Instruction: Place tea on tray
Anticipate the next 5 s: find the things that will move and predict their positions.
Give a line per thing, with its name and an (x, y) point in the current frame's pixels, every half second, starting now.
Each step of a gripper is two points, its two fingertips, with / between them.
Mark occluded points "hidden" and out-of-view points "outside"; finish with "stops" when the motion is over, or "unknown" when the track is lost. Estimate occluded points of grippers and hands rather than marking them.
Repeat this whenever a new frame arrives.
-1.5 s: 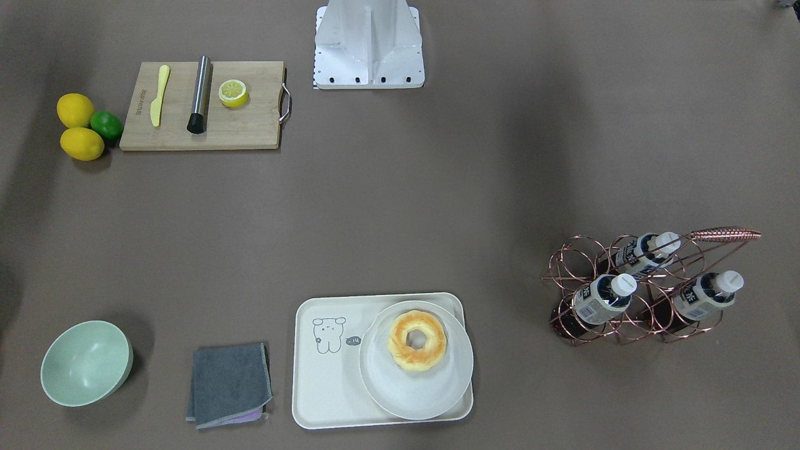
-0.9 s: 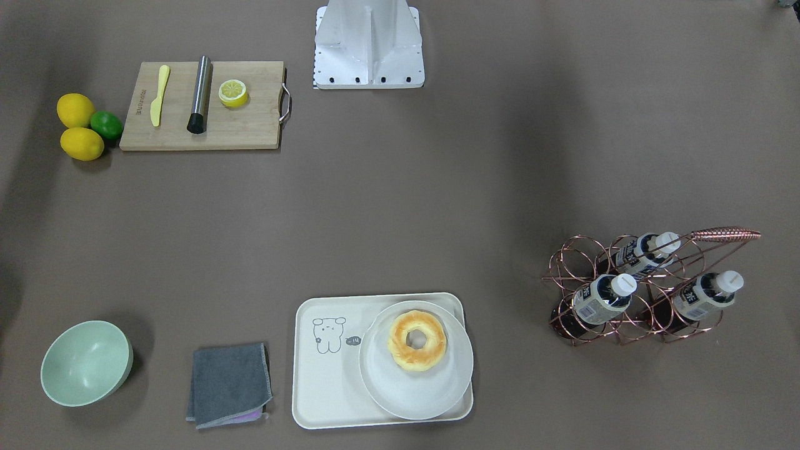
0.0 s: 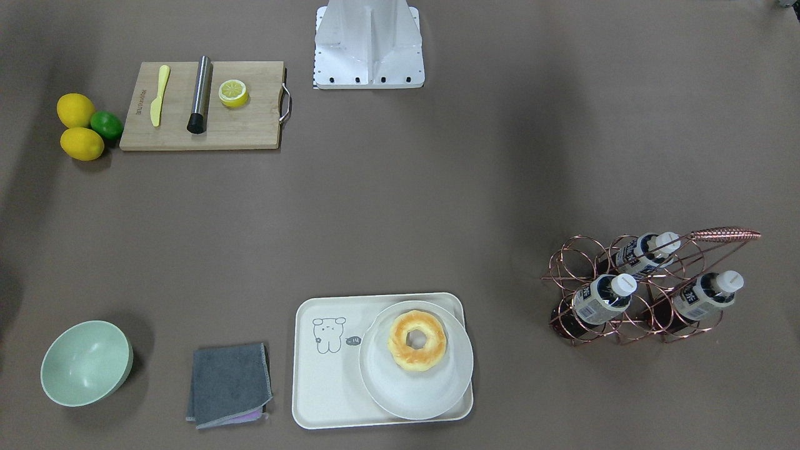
dark tea bottle with white cap: (638, 256) (638, 256) (638, 256) (638, 256) (638, 256) (638, 256) (638, 256) (643, 249) (664, 222) (685, 195) (648, 177)
robot's left gripper: outside outside (775, 147)/(726, 138) (713, 191)/(658, 187) (704, 223)/(650, 219) (689, 243)/(640, 239) (671, 245)/(650, 244) (672, 242)/(653, 240) (726, 227)/(705, 225) (762, 183)/(740, 180) (713, 145)/(690, 144)

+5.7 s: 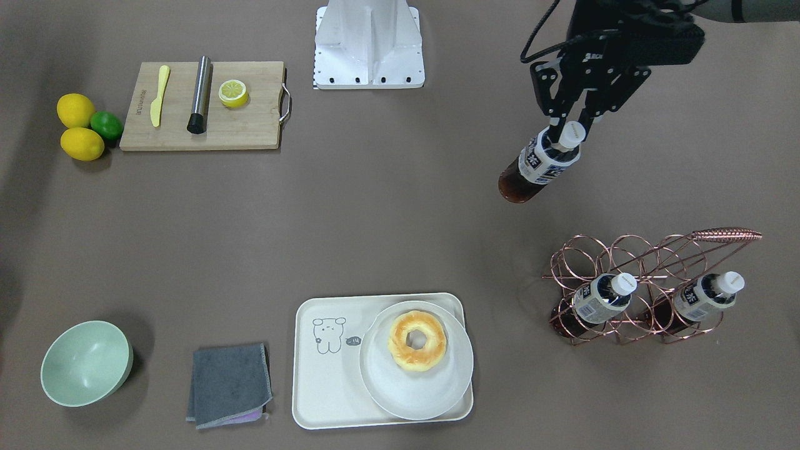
dark tea bottle with white cap: (539, 165) (439, 168) (395, 168) (381, 168) (376, 166) stops
robot's left gripper: (570, 138)/(548, 139) (446, 147)/(427, 148) (398, 147)/(380, 149) (391, 146)/(374, 147) (402, 140)/(361, 142) (434, 141)/(387, 142) (508, 162)/(459, 159) (574, 168)/(523, 164) (587, 162)/(536, 156) stops
robot's right gripper: outside outside outside outside outside (144, 156)/(93, 171) (327, 127)/(277, 132) (374, 106)/(327, 108) (388, 112)/(344, 112) (392, 124)/(355, 123) (388, 131)/(357, 130)

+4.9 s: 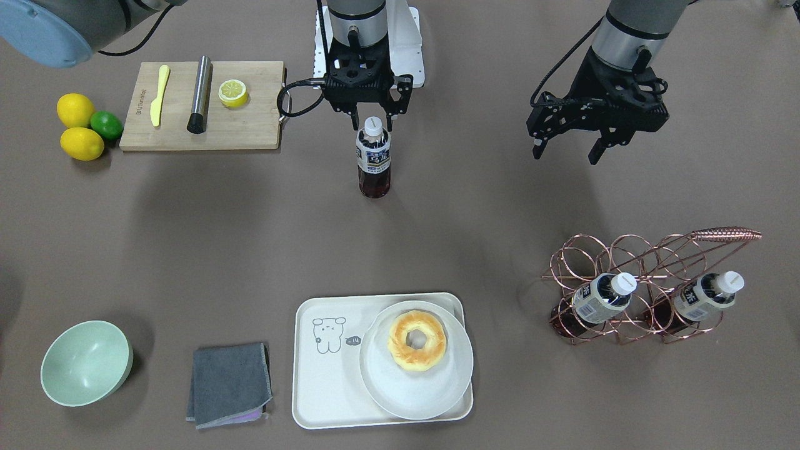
dark tea bottle with white cap: (374, 159) (365, 173) (357, 187) (347, 219) (335, 293) (324, 356) stops
robot's left gripper: (588, 161)/(537, 156) (593, 165)/(543, 159) (604, 158)/(554, 152) (639, 121)/(590, 116) (645, 115)/(596, 110) (646, 116)/(596, 111) (647, 116)/(597, 112) (656, 116)/(606, 112) (722, 109)/(664, 107) (793, 95)/(735, 89) outside/(779, 114)
robot's right gripper: (389, 129)/(357, 128) (382, 135)/(363, 134) (362, 157)/(342, 157) (323, 266)/(300, 265) (314, 344)/(290, 343) (325, 352)/(302, 352) (333, 347)/(308, 347) (341, 325)/(281, 327) (185, 239)/(119, 250) (2, 192)/outside outside

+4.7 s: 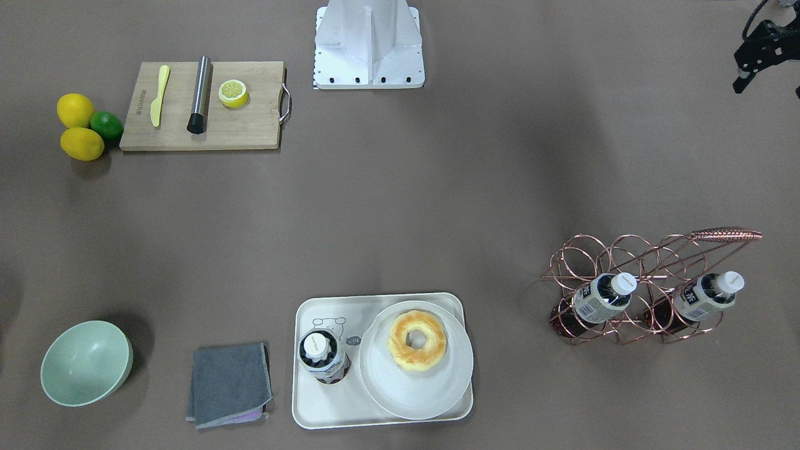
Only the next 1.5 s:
robot's left gripper: outside/(762, 103) outside/(783, 113) stops

